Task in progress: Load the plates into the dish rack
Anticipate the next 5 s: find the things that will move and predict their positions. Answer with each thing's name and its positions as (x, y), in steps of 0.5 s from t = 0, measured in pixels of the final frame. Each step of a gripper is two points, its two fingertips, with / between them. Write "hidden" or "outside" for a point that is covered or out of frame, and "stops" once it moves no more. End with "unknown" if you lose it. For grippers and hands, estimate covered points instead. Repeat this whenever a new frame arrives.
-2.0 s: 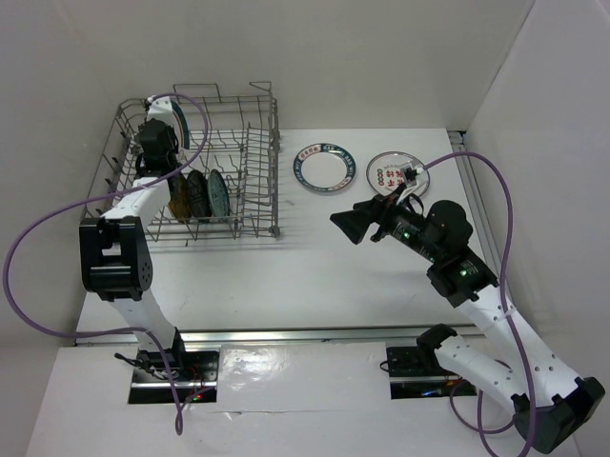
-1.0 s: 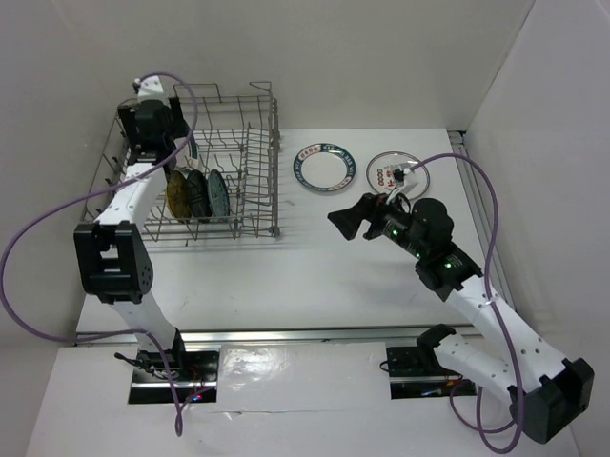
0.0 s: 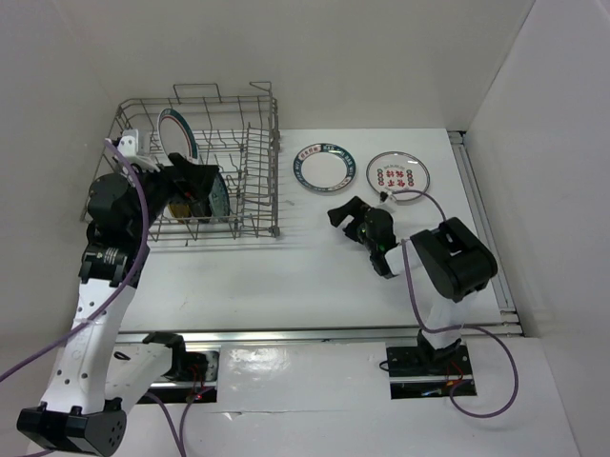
white plate with lettered teal rim: (324, 168) (324, 168) (323, 166) (323, 163) (327, 145) (299, 159) (275, 172) (261, 177) (207, 103) (183, 99) (182, 119)
robot's left gripper: (186, 166)/(216, 165) (183, 167)/(213, 168) (183, 169)/(213, 169) (182, 168)/(212, 168) (189, 169)/(218, 170) (205, 171)/(231, 178) (209, 171)/(233, 178) (224, 177)/(224, 177) (173, 113)/(173, 113) (160, 100)/(161, 100) (156, 104)/(157, 104)
robot's right gripper: (330, 211)/(349, 223) (325, 176)/(339, 193) (335, 185)/(336, 188) (339, 189)/(339, 189) (351, 161)/(351, 161) (333, 174)/(333, 174) (313, 178)/(314, 178) (296, 183)/(305, 181) (308, 175)/(328, 172) (323, 211)/(344, 208) (322, 226)/(343, 222)

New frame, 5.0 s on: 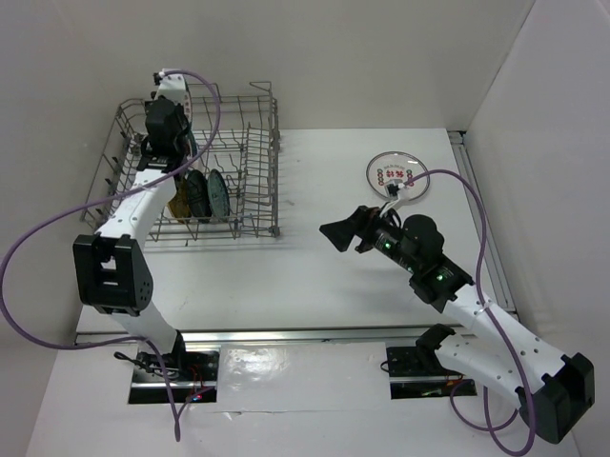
white plate with lettered teal rim: (182, 120) (189, 136) (192, 139) stops
white plate with red characters: (397, 176) (397, 176) (397, 176) (397, 176) (397, 176) (397, 176) (397, 175) (394, 173) (372, 170) (328, 177) (282, 198)
robot's left gripper: (158, 108)/(158, 108) (169, 125)/(169, 125) (173, 132)/(173, 132) (170, 137)/(183, 137) (164, 121)/(198, 117) (178, 141)/(212, 141) (203, 166)/(232, 176) (204, 166)/(233, 176) (208, 167)/(236, 175) (218, 171)/(244, 179) (232, 175)/(253, 186)
robot's right gripper: (322, 226)/(343, 222) (324, 227)/(346, 223) (325, 226)/(347, 222) (326, 229)/(348, 225) (339, 221)/(362, 226) (384, 226)/(401, 248) (405, 194)/(414, 219) (410, 192)/(411, 195) (402, 198)/(402, 198) (365, 165)/(365, 165) (321, 183)/(321, 183)

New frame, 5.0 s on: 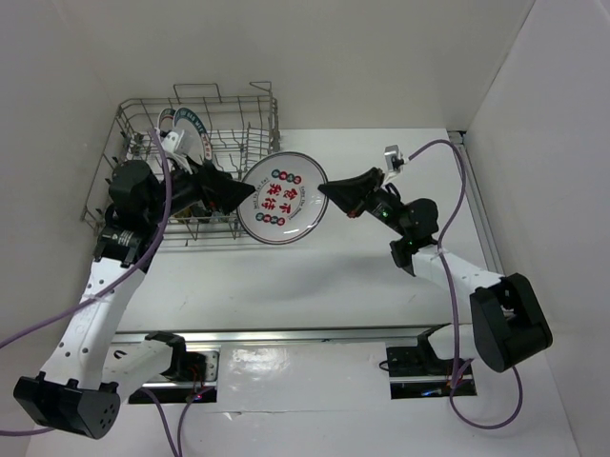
white plate with red characters: (282, 198) (270, 181) (224, 134) (185, 98) (191, 103) (203, 126) (206, 138) stops
robot's left gripper: (232, 175)/(253, 186) (244, 181)/(244, 181) (170, 120)/(170, 120) (165, 112)/(165, 112) (170, 101)/(170, 101) (183, 122)/(183, 122) (186, 133)/(190, 133) (172, 129)/(203, 125) (187, 149)/(225, 146) (166, 231)/(202, 229) (173, 241)/(207, 241)
robot's right gripper: (321, 183)/(321, 183) (312, 184)/(320, 169) (327, 191)/(343, 176) (330, 223)/(345, 211) (328, 243)/(342, 233) (328, 247)/(342, 237) (328, 248)/(343, 238) (330, 247)/(346, 239) (344, 202)/(373, 200) (386, 209)/(421, 210) (391, 214)/(427, 216)

